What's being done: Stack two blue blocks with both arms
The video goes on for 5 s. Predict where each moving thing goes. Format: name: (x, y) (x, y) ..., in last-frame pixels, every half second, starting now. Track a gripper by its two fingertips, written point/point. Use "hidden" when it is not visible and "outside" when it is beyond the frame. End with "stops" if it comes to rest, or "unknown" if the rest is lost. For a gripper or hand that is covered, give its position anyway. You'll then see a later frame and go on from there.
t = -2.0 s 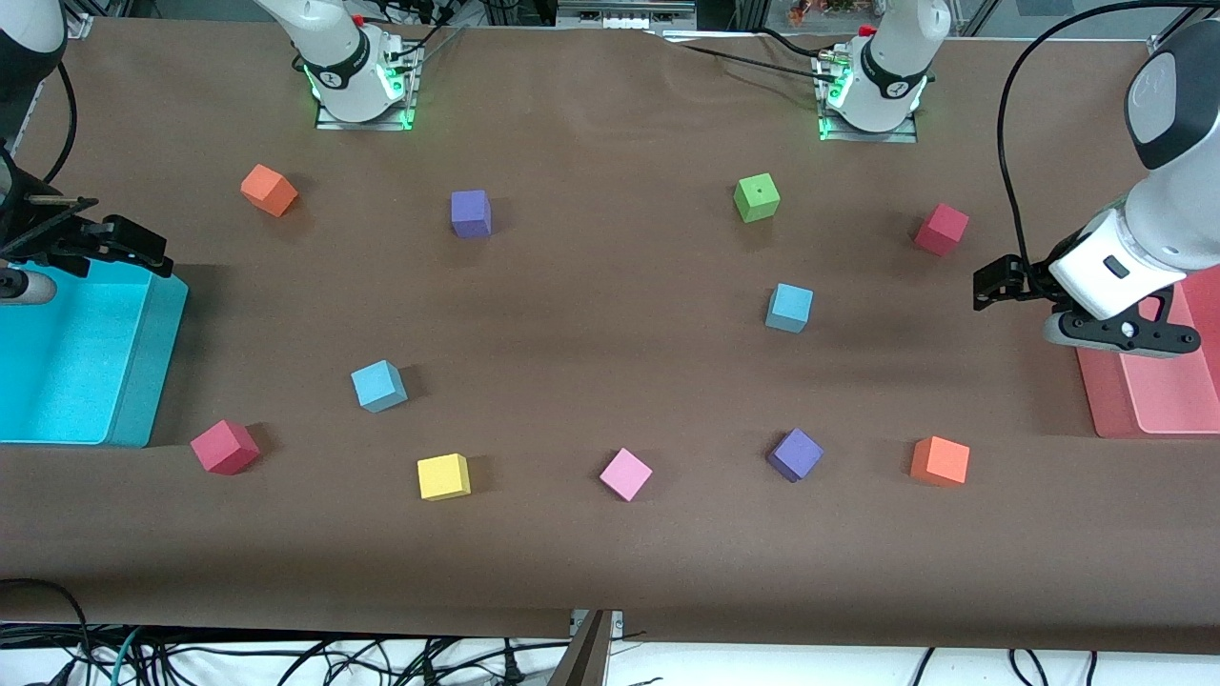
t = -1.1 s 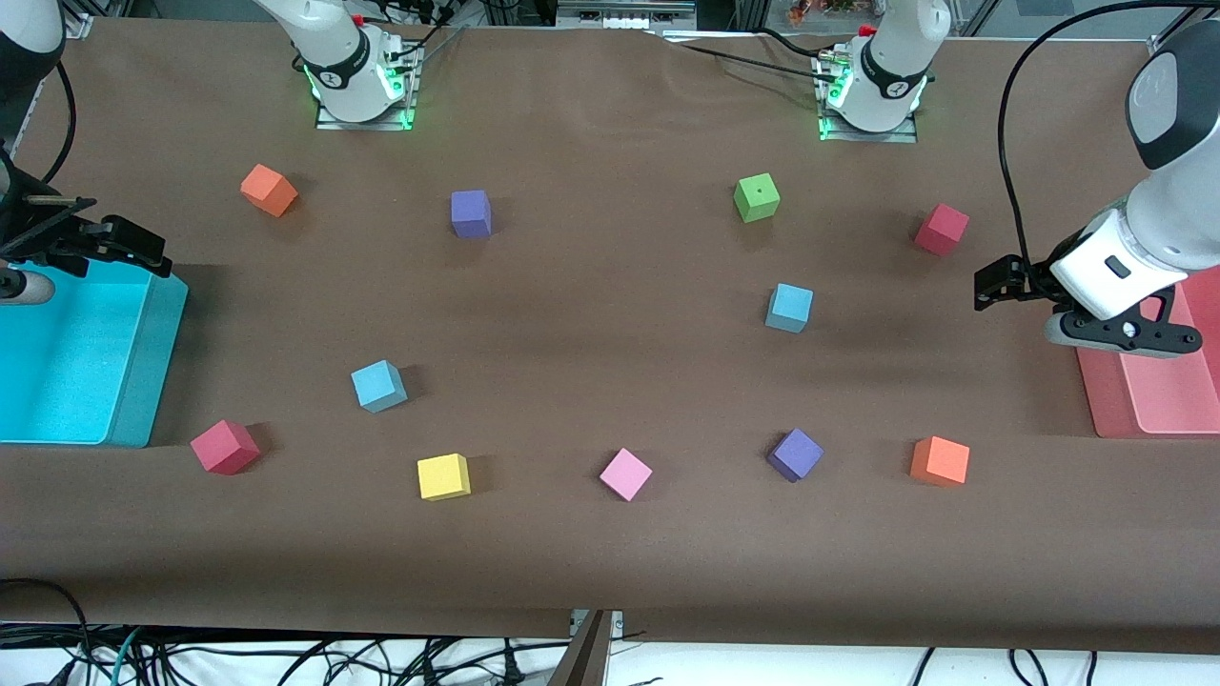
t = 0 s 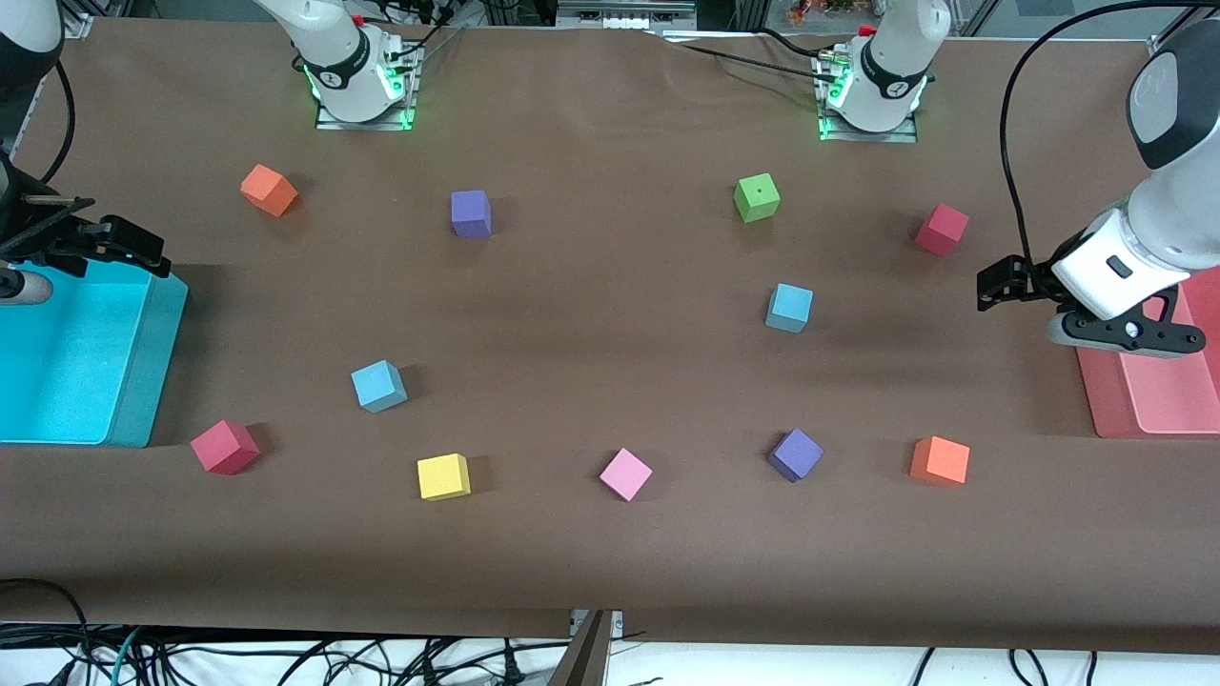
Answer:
light blue block: (379, 385) (379, 385) (379, 385) (379, 385) (379, 385) (379, 385) (379, 385) (381, 385) (394, 388) (430, 381) (509, 351)
robot's right gripper: (88, 270)/(163, 270) (88, 270)/(163, 270) (88, 270)/(163, 270) (104, 291)/(179, 292) (245, 353)/(310, 343) (316, 398)/(370, 377) (344, 396)/(394, 375) (352, 397)/(399, 374) (363, 392)/(392, 378) (409, 380)/(441, 370) (525, 329)/(557, 326)

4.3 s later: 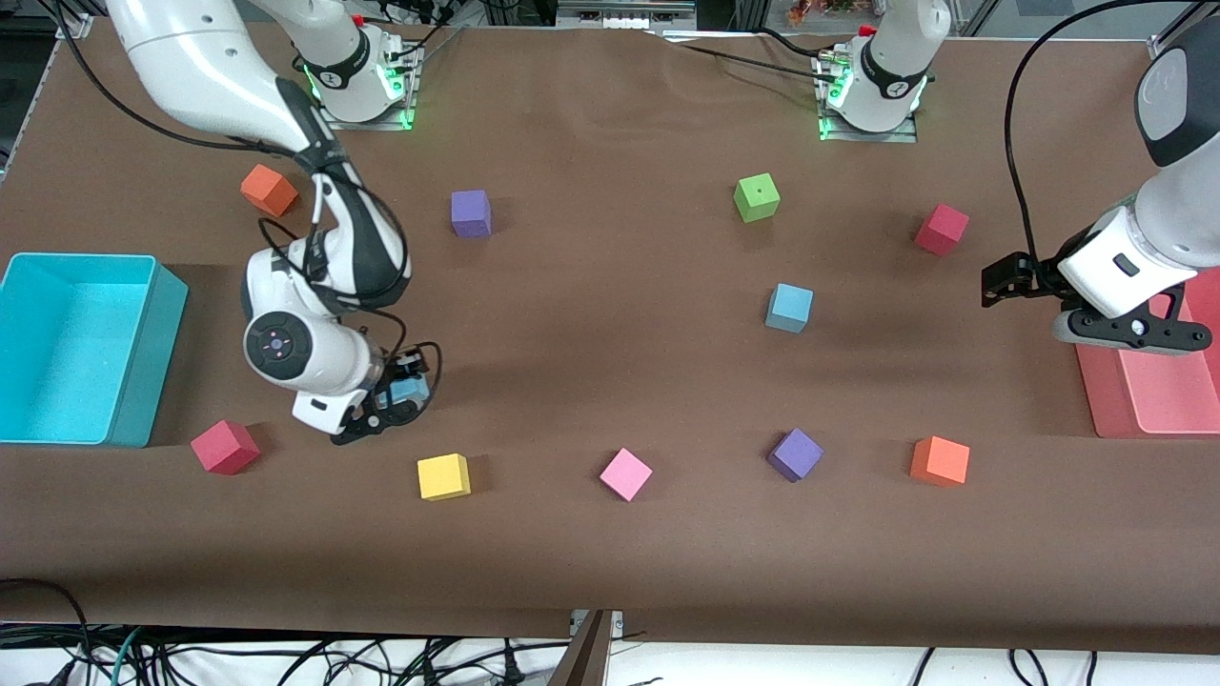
light blue block: (402, 391) (481, 361) (561, 332) (635, 305) stops
robot's left gripper: (986, 300)/(1060, 309) (986, 300)/(1060, 309) (986, 300)/(1059, 309) (986, 299)/(1059, 309) (986, 300)/(1059, 310) (981, 301)/(1054, 312) (923, 304)/(991, 320) (856, 303)/(916, 323) (809, 293)/(862, 313) (798, 296)/(847, 315) (777, 297)/(824, 314)
robot's right gripper: (381, 387)/(412, 375) (485, 348)/(518, 343) (571, 317)/(603, 316) (616, 306)/(647, 305) (616, 302)/(657, 301) (574, 335)/(625, 317) (524, 384)/(561, 342) (531, 404)/(553, 355) (549, 395)/(566, 348) (574, 367)/(580, 317) (589, 341)/(588, 290)

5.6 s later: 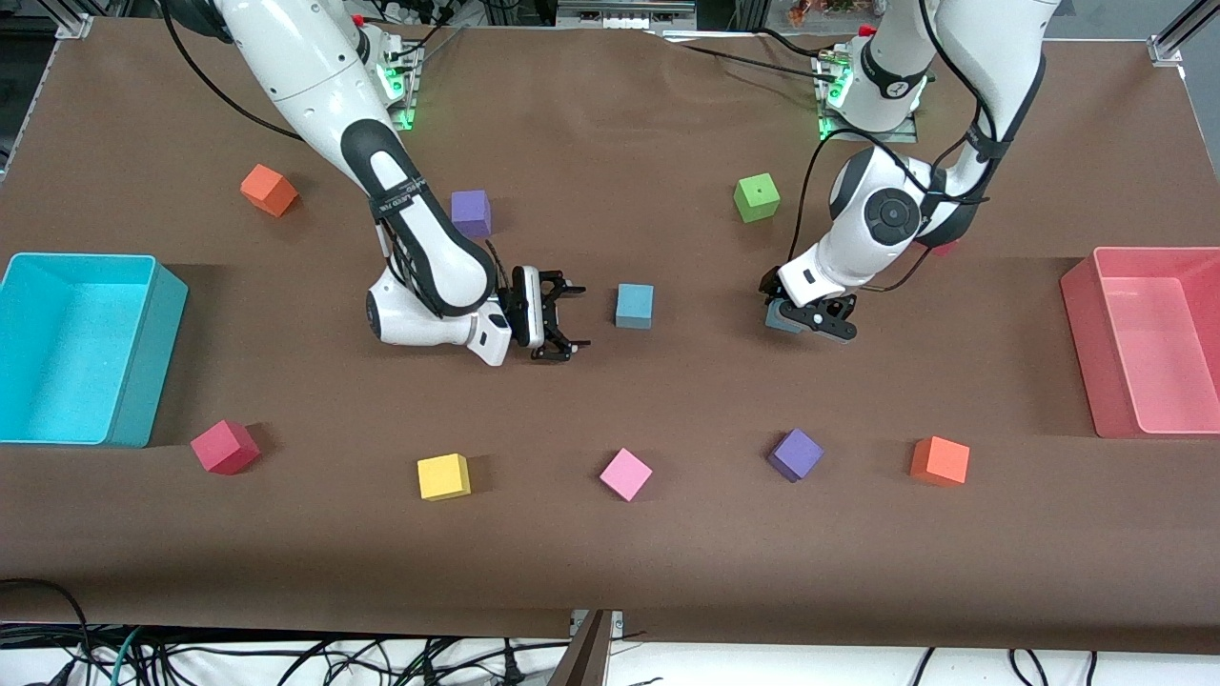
light blue block: (789, 307) (789, 307) (786, 303) (763, 291) (705, 284) (645, 287) stops
robot's left gripper: (769, 300)/(814, 317) (769, 303)/(806, 317) (772, 305)/(801, 316) (753, 284)/(785, 294) (684, 279)/(718, 285) (638, 286)/(671, 291) (622, 287)/(654, 293) (613, 289)/(660, 295) (610, 292)/(661, 298) (630, 286)/(685, 292) (713, 281)/(775, 289)
robot's right gripper: (587, 341)/(582, 292) (593, 336)/(587, 288) (602, 329)/(595, 281) (607, 326)/(601, 279) (607, 326)/(601, 278) (608, 326)/(603, 279) (609, 327)/(603, 279) (609, 327)/(604, 279) (608, 329)/(602, 281) (587, 347)/(582, 299) (509, 391)/(505, 339)

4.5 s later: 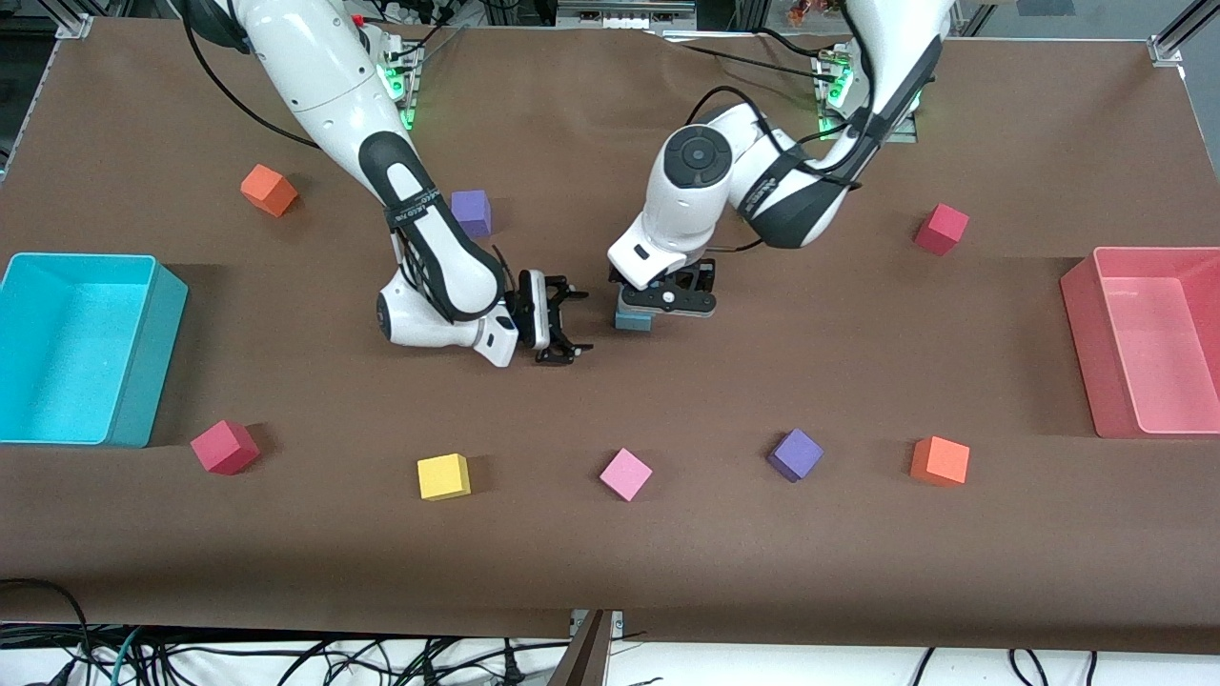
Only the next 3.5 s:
robot's left gripper: (629, 287)/(683, 292) (707, 281)/(769, 289) (830, 304)/(894, 315) (909, 309)/(977, 322) (985, 306)/(1057, 319) (1004, 289)/(1078, 298) (1004, 274)/(1080, 286) (1009, 265)/(1087, 276)
robot's right gripper: (589, 345)/(585, 298) (514, 389)/(510, 338) (431, 425)/(450, 371) (371, 446)/(407, 398) (144, 471)/(208, 427) (50, 355)/(130, 334) (43, 280)/(121, 274) (73, 269)/(146, 273)

